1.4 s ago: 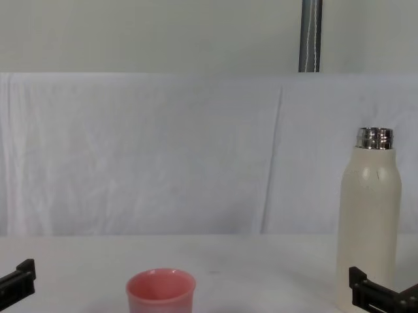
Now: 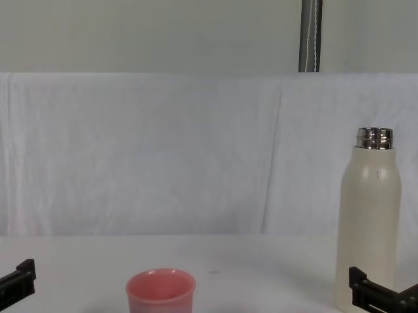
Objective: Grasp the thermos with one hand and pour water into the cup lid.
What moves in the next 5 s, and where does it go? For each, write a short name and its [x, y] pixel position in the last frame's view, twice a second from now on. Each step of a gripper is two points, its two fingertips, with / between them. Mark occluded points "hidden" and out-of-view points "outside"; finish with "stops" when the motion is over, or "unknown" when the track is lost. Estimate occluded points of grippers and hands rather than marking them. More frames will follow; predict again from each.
robot's right gripper: [351, 268]/outside [351, 268]/outside [351, 268]/outside [351, 268]/outside [346, 263]/[412, 252] [349, 251]/[410, 242] [353, 236]/[409, 229] [350, 239]/[403, 236] [349, 236]/[402, 234] [345, 235]/[397, 233] [335, 238]/[385, 236]

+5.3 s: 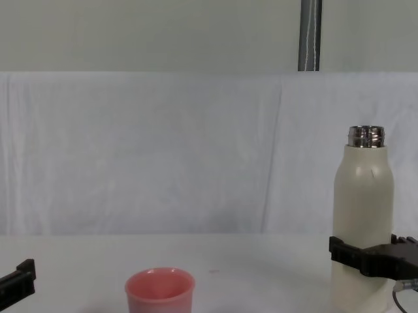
cream thermos bottle: [362, 225] [362, 225] [362, 225] [362, 225] [368, 208] [378, 179] [359, 169] [323, 172] [283, 187] [263, 205] [257, 215]
robot's right gripper: [330, 238]/[379, 236] [331, 238]/[378, 236] [331, 238]/[378, 236] [331, 238]/[378, 236] [333, 228]/[381, 225] [351, 195]/[400, 185] [341, 192]/[389, 165] [307, 204]/[352, 167] [271, 228]/[309, 177] [262, 243]/[292, 188] [264, 254]/[289, 198]

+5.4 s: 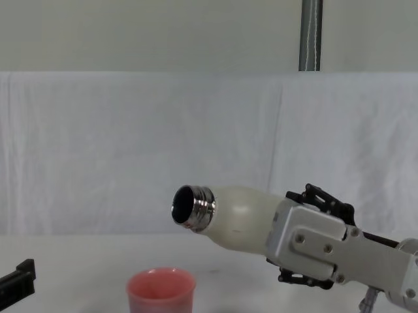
cream thermos bottle: [255, 222] [248, 233] [240, 231] [238, 229] [235, 231] [234, 231] [238, 231] [242, 231] stops
robot's right gripper: [267, 254]/[287, 196] [263, 261]/[279, 203] [258, 258]/[271, 200] [256, 250]/[266, 192] [254, 255]/[264, 197] [253, 254]/[262, 197] [257, 253]/[266, 196] [262, 253]/[271, 196] stops

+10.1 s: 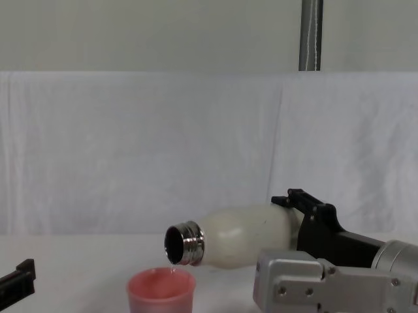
cream thermos bottle: [245, 235] [251, 208] [321, 181] [389, 187] [398, 204] [383, 213] [366, 219] [358, 222] stops
robot's right gripper: [264, 257]/[272, 200] [257, 244]/[278, 188] [300, 209]/[342, 178] [366, 205]/[416, 197] [368, 217]/[417, 217] [344, 226]/[392, 224] [331, 233]/[378, 230] [326, 236]/[372, 233] [327, 233]/[373, 230] [326, 233]/[373, 230] [326, 238]/[373, 235]

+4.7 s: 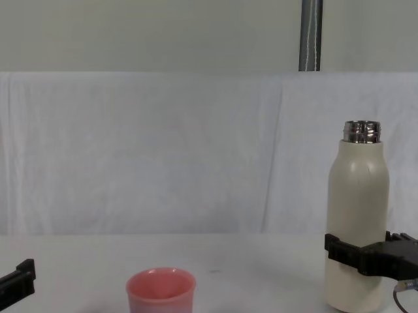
robot's right gripper: [326, 235]/[373, 232] [326, 239]/[373, 235] [326, 238]/[374, 234] [325, 238]/[374, 234] [325, 238]/[374, 235] [337, 250]/[386, 246] [352, 265]/[403, 260] [375, 248]/outside [376, 246]/outside [363, 255]/outside [335, 260]/[390, 251]

